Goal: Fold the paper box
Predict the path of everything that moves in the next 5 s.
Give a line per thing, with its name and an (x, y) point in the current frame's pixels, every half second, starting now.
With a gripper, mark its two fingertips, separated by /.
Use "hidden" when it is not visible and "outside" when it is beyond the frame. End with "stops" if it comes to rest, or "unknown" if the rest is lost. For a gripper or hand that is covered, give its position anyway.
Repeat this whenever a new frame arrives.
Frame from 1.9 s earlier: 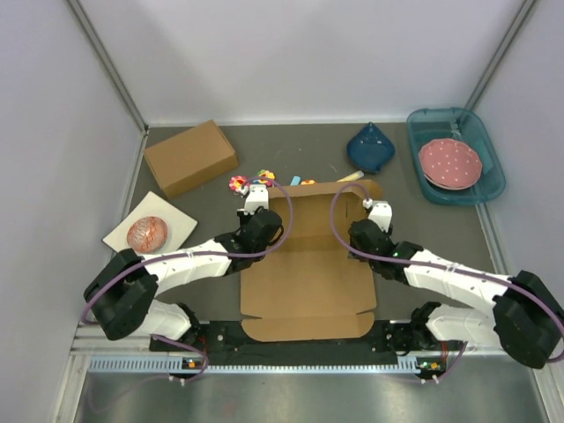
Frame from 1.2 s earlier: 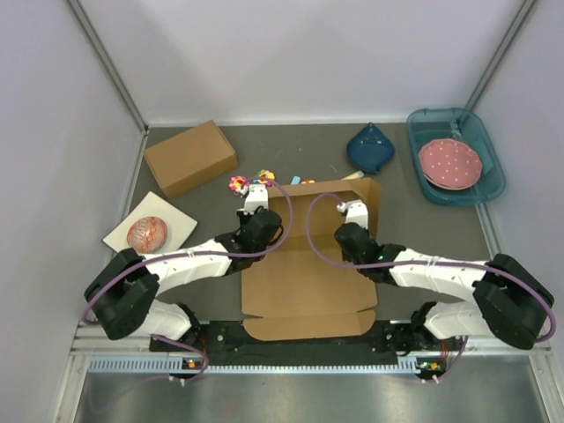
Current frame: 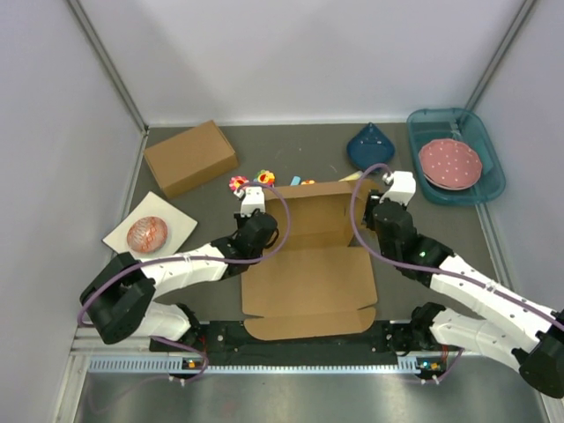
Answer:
robot's right gripper: (370, 201)/(384, 202) (361, 192)/(364, 192) (354, 196)/(365, 197) (367, 211)/(383, 212) (374, 219)/(374, 219) (358, 229)/(358, 229) (342, 232)/(345, 232) (346, 232)/(363, 229) (383, 206)/(387, 207) (355, 214)/(368, 215) (348, 210)/(364, 209)

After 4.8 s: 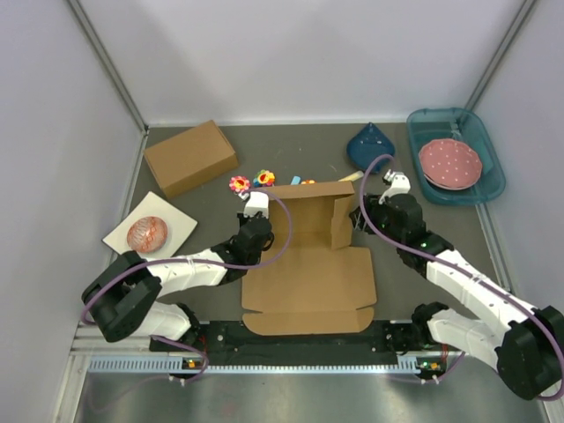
robot's left gripper: (259, 216)/(259, 216) (263, 216)/(263, 216) (265, 217)/(265, 217) (264, 217)/(264, 217) (265, 218)/(265, 218) (265, 217)/(265, 217) (263, 218)/(268, 219) (265, 228)/(265, 228) (261, 226)/(261, 226) stops
robot's right gripper: (351, 213)/(367, 213) (343, 211)/(359, 210) (353, 209)/(357, 208) (355, 204)/(356, 204) (354, 211)/(359, 211) (353, 218)/(358, 217) (355, 224)/(355, 224) (353, 227)/(355, 227) (339, 229)/(363, 225) (350, 216)/(372, 214) (342, 192)/(360, 195)

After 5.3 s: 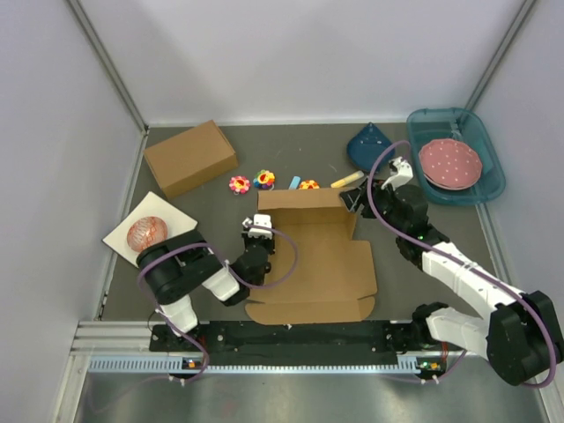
robot's left gripper: (259, 223)/(269, 224) (262, 223)/(283, 230) (255, 211)/(278, 216) (259, 215)/(273, 211) (265, 209)/(273, 207) (270, 198)/(278, 196) (270, 202)/(276, 202) (268, 205)/(274, 205) (268, 205)/(273, 204) (267, 206)/(275, 206) (263, 206)/(277, 203)
robot's right gripper: (342, 193)/(357, 194) (345, 192)/(360, 193) (346, 192)/(361, 193) (346, 195)/(361, 197) (350, 198)/(364, 200) (352, 200)/(369, 203) (351, 198)/(366, 201) (352, 197)/(364, 201) (352, 199)/(364, 205) (350, 199)/(368, 206) (357, 195)/(370, 201)

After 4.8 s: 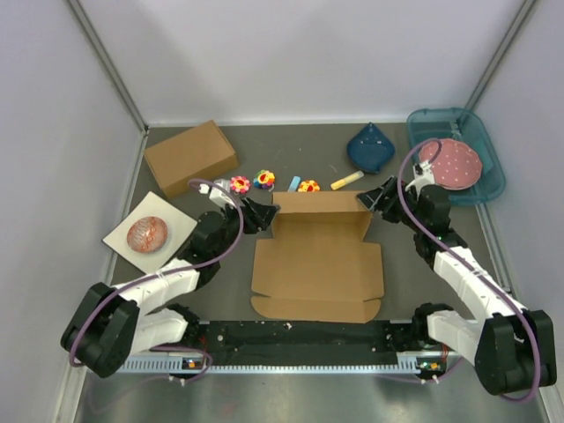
brown cardboard box with lid flap: (319, 255) (318, 254) (316, 259) stops
robot's left gripper: (264, 209)/(278, 207) (266, 200)/(280, 197) (265, 201)/(278, 197) (267, 201)/(279, 198) (267, 200)/(279, 198) (262, 197)/(276, 193) (252, 203)/(266, 201) (258, 215)/(270, 213) (262, 214)/(270, 213) (263, 213)/(270, 212) (267, 209)/(274, 208)
robot's right gripper: (359, 195)/(373, 201) (357, 197)/(370, 202) (351, 201)/(363, 205) (354, 197)/(367, 202) (349, 193)/(357, 196) (352, 199)/(358, 201) (352, 199)/(359, 201) (352, 201)/(359, 203) (354, 208)/(360, 209) (356, 209)/(361, 210) (358, 206)/(364, 208)

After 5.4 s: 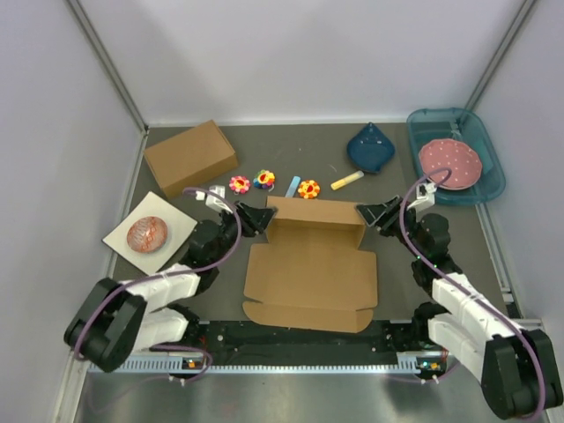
brown cardboard box with lid flap: (312, 262) (312, 261) (312, 261) (312, 261) (312, 261) (314, 259) (325, 194) (365, 194) (363, 200) stops
robot's left gripper: (265, 210)/(275, 208) (250, 208)/(268, 205) (219, 209)/(239, 204) (206, 225)/(225, 217) (204, 227)/(223, 219) (203, 227)/(222, 219) (180, 201)/(201, 192) (183, 202)/(204, 193) (198, 212)/(218, 204) (211, 215)/(231, 208) (240, 232)/(257, 227)
robot's right gripper: (357, 207)/(366, 211) (364, 200)/(382, 204) (309, 224)/(332, 205) (317, 229)/(328, 209) (316, 217)/(318, 212) (322, 212)/(322, 212) (378, 152)/(378, 152) (381, 193)/(381, 193) (381, 210)/(381, 211) (376, 169)/(389, 175) (375, 200)/(387, 203)

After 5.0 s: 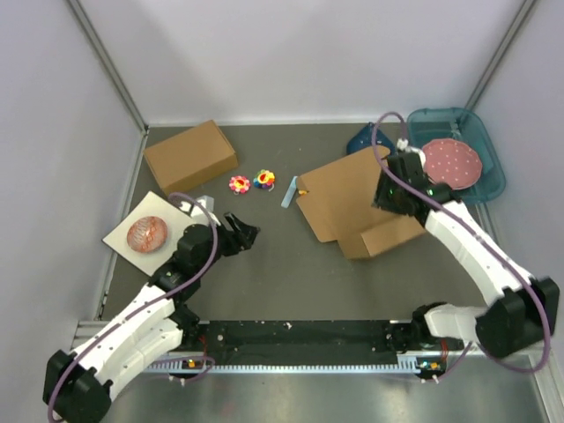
brown cardboard box with lid flap: (363, 204) (377, 213) (379, 217) (375, 214) (357, 202) (351, 208) stops
robot's left gripper: (241, 233)/(258, 228) (264, 243)/(282, 240) (285, 234)/(306, 235) (320, 213)/(332, 215) (302, 187)/(302, 187) (293, 183)/(294, 184) (255, 169)/(279, 181) (224, 194)/(251, 188) (221, 196)/(239, 181) (231, 191)/(241, 181) (236, 183)/(237, 183)
robot's right gripper: (375, 202)/(387, 205) (379, 240)/(391, 243) (377, 250)/(389, 254) (374, 251)/(386, 255) (362, 248)/(373, 251) (356, 243)/(367, 245) (357, 241)/(369, 242) (354, 239)/(367, 240) (354, 242)/(366, 242) stops

